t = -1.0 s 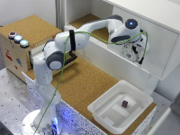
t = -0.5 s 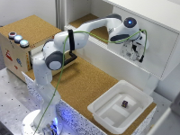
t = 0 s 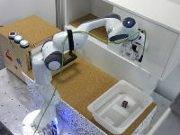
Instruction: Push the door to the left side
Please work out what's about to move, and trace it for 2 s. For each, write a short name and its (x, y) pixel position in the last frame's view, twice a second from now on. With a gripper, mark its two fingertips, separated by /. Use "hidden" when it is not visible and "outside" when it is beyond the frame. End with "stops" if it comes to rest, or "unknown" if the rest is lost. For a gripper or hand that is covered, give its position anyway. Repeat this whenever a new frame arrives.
white sliding cabinet door: (140, 42) (140, 42) (139, 41) (133, 38) (128, 35)
gripper: (140, 47)/(129, 42) (138, 46)/(131, 43) (135, 46)/(132, 44) (130, 43)/(127, 42) (123, 40)/(120, 39)

